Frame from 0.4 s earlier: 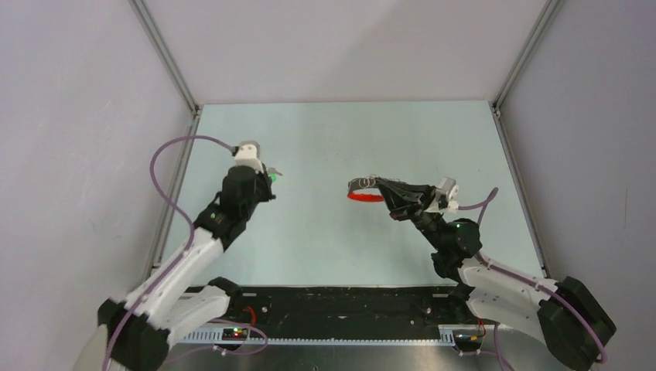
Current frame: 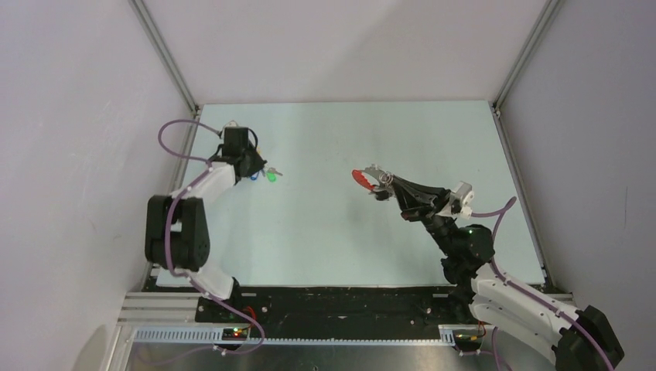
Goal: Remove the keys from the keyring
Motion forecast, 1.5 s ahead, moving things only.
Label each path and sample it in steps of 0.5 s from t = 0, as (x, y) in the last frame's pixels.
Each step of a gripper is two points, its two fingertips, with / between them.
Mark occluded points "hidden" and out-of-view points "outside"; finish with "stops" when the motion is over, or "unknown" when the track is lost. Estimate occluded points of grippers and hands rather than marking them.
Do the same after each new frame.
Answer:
large metal keyring with red handle: (373, 181) (383, 167) (377, 176) (377, 176)
robot's left gripper: (262, 166)/(262, 166) (252, 164)/(272, 149) (245, 156)/(267, 141) (243, 156)/(267, 145)
robot's right gripper: (391, 175)/(391, 175) (397, 159)/(397, 159) (384, 125)/(410, 125) (420, 96)/(453, 97)

